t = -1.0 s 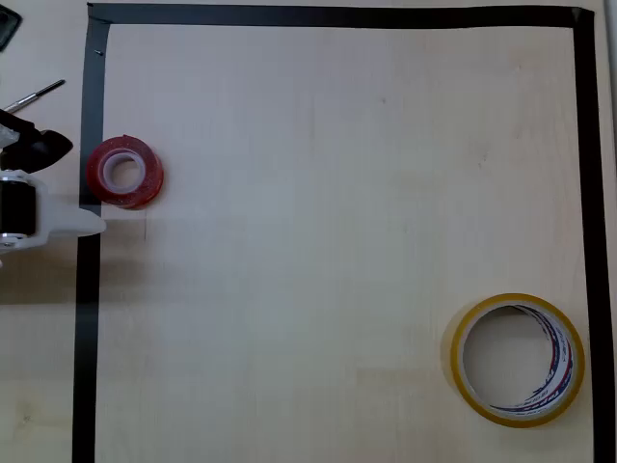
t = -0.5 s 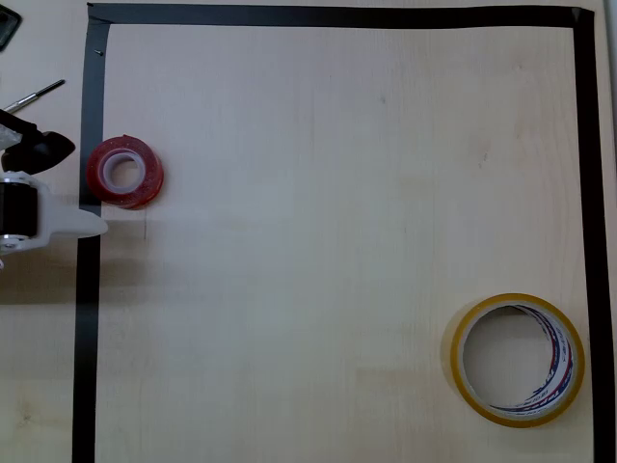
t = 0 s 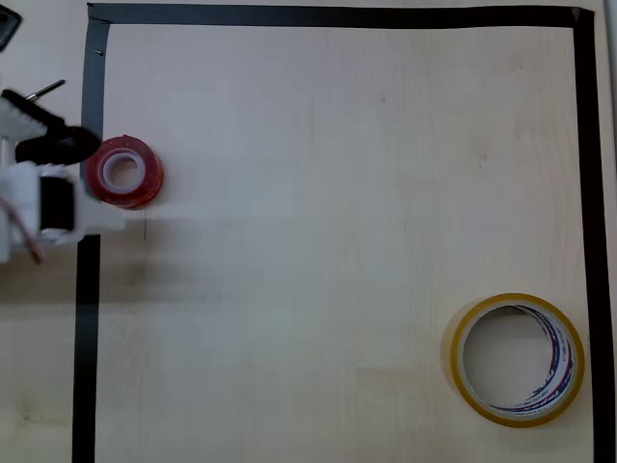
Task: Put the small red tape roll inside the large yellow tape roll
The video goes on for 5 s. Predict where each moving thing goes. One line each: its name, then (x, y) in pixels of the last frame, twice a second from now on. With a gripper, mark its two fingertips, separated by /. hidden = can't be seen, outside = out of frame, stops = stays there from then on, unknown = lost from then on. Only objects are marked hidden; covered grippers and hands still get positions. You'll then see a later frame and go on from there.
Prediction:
small red tape roll: (124, 172) (124, 172) (124, 172) (124, 172) (124, 172) (124, 172) (123, 174) (119, 179) (152, 197) (226, 210) (304, 215)
gripper: (110, 226)/(111, 226) (126, 178)/(127, 178) (123, 159)/(131, 157) (135, 151)/(156, 145) (132, 163)/(153, 158) (113, 177)/(140, 172) (118, 183)/(146, 179) (125, 187)/(136, 186) (149, 197)/(159, 196) (242, 216)/(252, 215) (323, 213)/(332, 213)

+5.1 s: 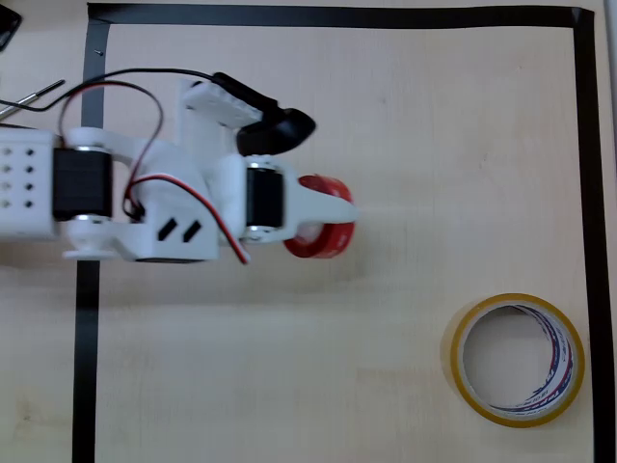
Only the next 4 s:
small red tape roll: (319, 216) (380, 228) (426, 256) (463, 272) (477, 293) (490, 326) (502, 354) (501, 364) (500, 364)
gripper: (337, 216)/(345, 215) (400, 229)/(409, 229) (449, 251)/(457, 252) (482, 286)/(491, 289) (490, 304)/(499, 308) (514, 332)/(522, 337) (526, 356)/(541, 369) (473, 335)/(496, 352) (341, 269)/(357, 277)

